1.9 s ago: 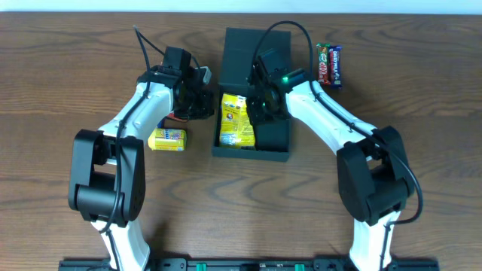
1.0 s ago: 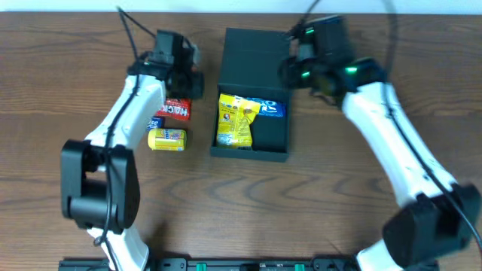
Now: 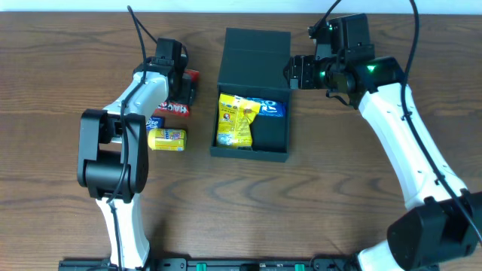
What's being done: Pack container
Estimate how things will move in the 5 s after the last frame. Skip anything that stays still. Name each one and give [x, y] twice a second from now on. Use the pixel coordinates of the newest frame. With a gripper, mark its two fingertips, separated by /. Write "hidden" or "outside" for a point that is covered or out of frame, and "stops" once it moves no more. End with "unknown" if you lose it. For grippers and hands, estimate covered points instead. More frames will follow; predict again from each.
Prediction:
red Hacks candy bag: [178, 92] [178, 75] [205, 58] [235, 89] [242, 108] [238, 113] [238, 114] [236, 116] stops
robot's left gripper: [164, 91]/[186, 96] [168, 73]/[177, 75] [194, 60]/[204, 62] [237, 98]/[245, 100] [234, 109]/[244, 110] [224, 103]/[244, 109] [156, 56]/[180, 52] [161, 73]/[184, 71] [180, 97]/[200, 95] [188, 96]/[194, 95] [202, 104]/[203, 104]
robot's right gripper: [285, 71]/[312, 72] [293, 68]/[320, 70] [339, 57]/[367, 65] [355, 55]/[385, 65] [354, 58]/[385, 67] [353, 66]/[377, 73] [299, 74]/[299, 74] [243, 113]/[243, 113] [234, 123]/[234, 123] [238, 107]/[238, 107] [251, 104]/[251, 104]

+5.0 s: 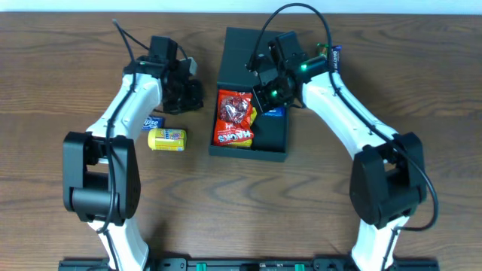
robot's left gripper: [202, 104]/[203, 104] [211, 106]/[212, 106] [212, 105]/[212, 105] [212, 105]/[212, 104] [204, 105]/[205, 105] [162, 103]/[163, 103] [146, 127]/[180, 130] [154, 148]/[179, 123] [162, 152]/[175, 122] [166, 160]/[178, 129] [168, 150]/[175, 134]
robot's right gripper: [251, 104]/[251, 104] [247, 113]/[247, 113] [243, 108]/[243, 108] [230, 128]/[230, 128] [241, 102]/[241, 102] [302, 58]/[302, 58] [308, 56]/[308, 56] [308, 58]/[308, 58] stops

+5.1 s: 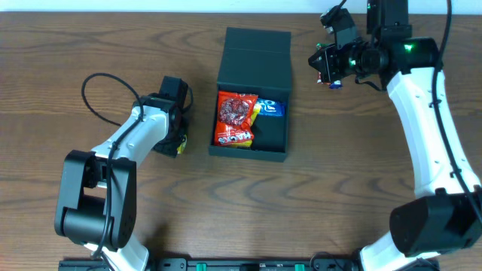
yellow Mentos bottle: [169, 139] [190, 119] [252, 101] [264, 115] [268, 122] [270, 131] stops
robot's left gripper: [168, 149]/[176, 133] [172, 84]/[191, 76] [245, 111]/[262, 120] [250, 118]/[269, 122] [256, 127]/[274, 131] [253, 114]/[284, 122] [154, 84]/[190, 85] [129, 125]/[153, 99] [152, 135]/[150, 107] [154, 132]/[153, 109] [155, 125]/[155, 114]
robot's right gripper: [310, 61]/[310, 61] [340, 56]/[340, 56] [368, 57]/[368, 57] stops

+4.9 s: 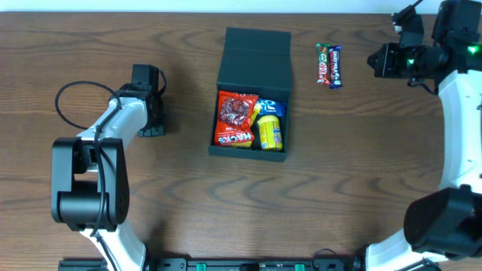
robot's left gripper: [155, 128]/[154, 114] [156, 118]/[159, 109] [205, 72]/[217, 72] [261, 106]/[272, 111] [263, 118]/[274, 120] [249, 124]/[260, 126] [240, 121]/[266, 129] [239, 117]/[255, 124] [212, 73]/[243, 79] [190, 68]/[224, 70] [190, 68]/[224, 70]
robot's right gripper: [368, 60]/[368, 60] [370, 60]/[370, 60] [370, 63]/[370, 63] [371, 65]/[371, 65] [371, 66]/[371, 66] [371, 66]/[371, 66] [371, 66]/[371, 66] [371, 66]/[371, 66] [354, 60]/[361, 60] [333, 64]/[345, 64] [333, 61]/[347, 62]

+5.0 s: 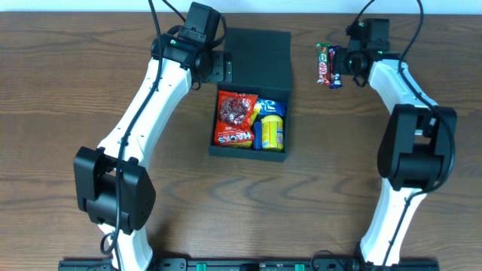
purple Dairy Milk bar: [335, 66] [335, 66] [335, 67] [335, 67] [336, 68] [349, 49] [344, 61] [312, 93] [274, 118] [280, 120] [284, 120]
robot's left gripper: [190, 68]/[224, 70] [190, 68]/[224, 70] [190, 68]/[224, 70] [190, 68]/[224, 71] [190, 68]/[224, 71] [190, 68]/[224, 71] [190, 67]/[224, 70] [169, 56]/[203, 58] [162, 55]/[197, 56] stops
robot's right gripper: [333, 61]/[347, 62] [327, 64]/[341, 66] [327, 68]/[342, 70] [328, 70]/[342, 71] [331, 73]/[339, 74] [340, 60]/[348, 60] [360, 68]/[370, 67] [273, 113]/[281, 114] [271, 124]/[278, 126] [264, 123]/[289, 127] [280, 86]/[309, 92]

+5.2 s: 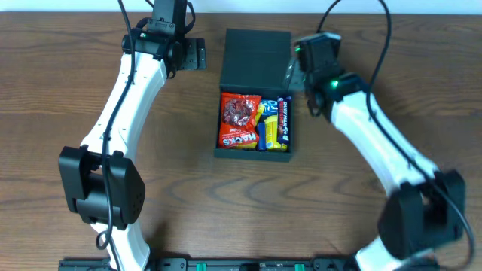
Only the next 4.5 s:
red and green KitKat bar: hidden [321, 62] [321, 62] [321, 62] [321, 60] [322, 56] [322, 53] [330, 27] [323, 38] [280, 108]
robot's right gripper: [297, 68]/[327, 75] [319, 66]/[344, 75] [314, 75]/[336, 80] [310, 74]/[330, 77] [311, 76]/[330, 79] [314, 77]/[325, 79] [320, 68]/[325, 68] [328, 41]/[333, 41] [334, 57]/[339, 57] [275, 132]/[278, 133]

